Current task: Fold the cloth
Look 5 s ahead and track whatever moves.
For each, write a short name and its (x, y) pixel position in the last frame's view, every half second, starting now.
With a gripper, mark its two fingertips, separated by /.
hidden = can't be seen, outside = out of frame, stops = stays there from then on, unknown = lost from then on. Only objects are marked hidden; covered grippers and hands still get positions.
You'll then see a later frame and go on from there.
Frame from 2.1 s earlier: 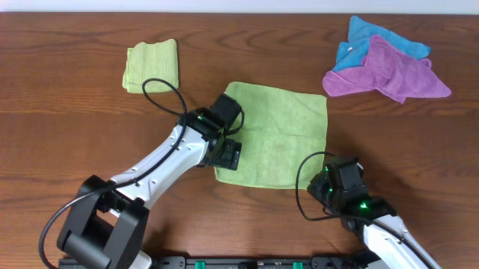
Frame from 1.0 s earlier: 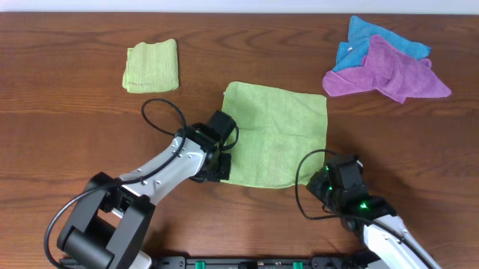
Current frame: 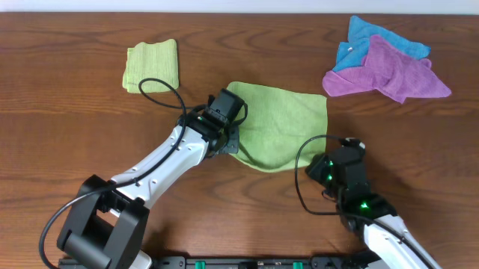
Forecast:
green cloth: (275, 127) (275, 119) (275, 114) (275, 113) (275, 111) stops
robot's left gripper: (224, 141)/(225, 141) (232, 117)/(233, 117) (231, 105)/(231, 105) (233, 95)/(234, 95) (236, 86)/(237, 86) (225, 94)/(226, 94) (219, 93)/(220, 93) (222, 92)/(222, 92) (225, 92)/(225, 92) (221, 91)/(222, 91) (219, 101)/(219, 101)
robot's right gripper: (316, 157)/(316, 157) (330, 140)/(330, 140) (322, 121)/(322, 121) (327, 115)/(327, 115) (331, 102)/(331, 102) (329, 105)/(329, 105) (324, 103)/(324, 103) (326, 111)/(326, 111) (332, 101)/(332, 101) (327, 101)/(327, 101) (324, 109)/(324, 109)

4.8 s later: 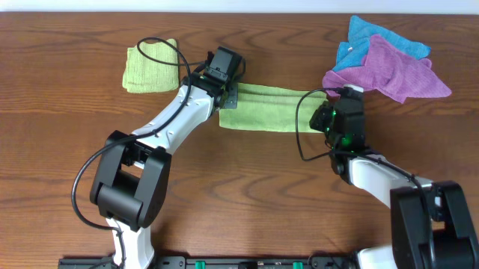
robot's left gripper: (219, 96)/(220, 96) (219, 104)/(219, 104) (215, 118)/(216, 118) (221, 108)/(221, 108) (225, 96)/(226, 96) (223, 93)/(224, 93) (220, 89)/(230, 90) (205, 101)/(238, 105) (216, 105)/(247, 110) (225, 114)/(254, 121) (227, 117)/(255, 125)
robot's right gripper: (325, 104)/(325, 104) (327, 111)/(327, 111) (321, 127)/(321, 127) (329, 127)/(329, 127) (329, 118)/(329, 118) (328, 116)/(328, 116) (327, 115)/(335, 117) (314, 114)/(348, 124) (289, 131)/(316, 143) (287, 116)/(313, 129) (304, 84)/(331, 98)

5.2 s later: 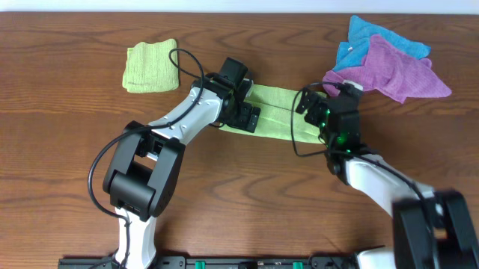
robot's left gripper: (227, 117)/(256, 125) (226, 117)/(255, 125) (226, 117)/(254, 125) (226, 117)/(254, 125) (226, 117)/(254, 125) (225, 118)/(254, 126) (223, 123)/(252, 130) (217, 126)/(246, 134) (237, 95)/(249, 100) (237, 102)/(238, 102) (237, 108)/(237, 109)
robot's right gripper: (306, 91)/(335, 105) (294, 120)/(319, 142) (288, 116)/(308, 141) (292, 107)/(310, 133) (291, 110)/(307, 137) (295, 90)/(315, 114) (292, 74)/(312, 94) (299, 102)/(332, 113) (314, 122)/(346, 130) (312, 117)/(344, 124) (309, 118)/(340, 123)

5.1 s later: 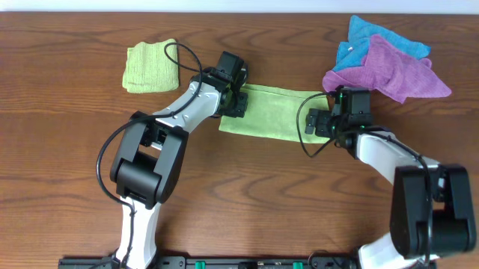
green cloth: (274, 113) (274, 113) (273, 113) (271, 113) (265, 112) (257, 113) (245, 110) (239, 104) (236, 104) (233, 105) (232, 104)
robot's left gripper: (237, 109)/(237, 109) (236, 110)/(236, 110) (236, 111)/(236, 111) (236, 111)/(236, 111) (235, 112)/(235, 112) (216, 98)/(217, 98) (185, 75)/(186, 75) (185, 76)/(186, 76) (187, 76)/(188, 76) stops
robot's right gripper: (308, 118)/(339, 123) (307, 115)/(337, 121) (310, 117)/(322, 122) (311, 120)/(311, 120) (293, 107)/(293, 107) (280, 110)/(280, 110) (266, 103)/(266, 103) (267, 87)/(267, 87) (257, 93)/(257, 93) (244, 95)/(244, 95) (228, 95)/(228, 95)

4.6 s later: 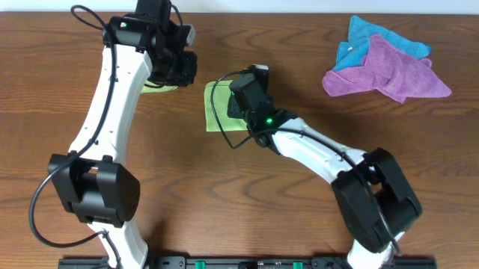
robot's left gripper: (191, 79)/(192, 79) (189, 79)/(190, 79) (189, 79)/(190, 79) (189, 79)/(190, 79) (190, 78)/(190, 78) (190, 77)/(191, 77) (208, 91)/(209, 91) (216, 100)/(223, 101) (216, 90)/(228, 93) (211, 104)/(221, 106) (210, 116)/(219, 117)
robot's right gripper: (240, 95)/(240, 95) (226, 100)/(226, 100) (221, 104)/(222, 104) (202, 96)/(234, 102) (192, 78)/(226, 81) (206, 88)/(242, 86) (247, 87)/(281, 92) (242, 91)/(277, 94) stops

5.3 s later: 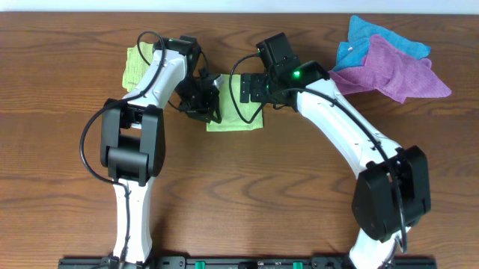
robot's left gripper: (213, 122)/(220, 122) (207, 132)/(211, 132) (203, 133)/(214, 134) (204, 127)/(222, 129) (211, 114)/(230, 116) (212, 110)/(232, 112) (226, 118)/(235, 119) (226, 125)/(226, 125) (221, 128)/(236, 127) (213, 127)/(233, 127) (210, 126)/(231, 127)
robot's right gripper: (243, 91)/(278, 93) (244, 90)/(279, 93) (244, 90)/(279, 93) (244, 90)/(279, 93) (244, 90)/(279, 93) (244, 90)/(279, 93) (244, 90)/(279, 92) (244, 91)/(279, 92) (245, 93)/(280, 94) (249, 99)/(282, 90) (246, 110)/(275, 101)

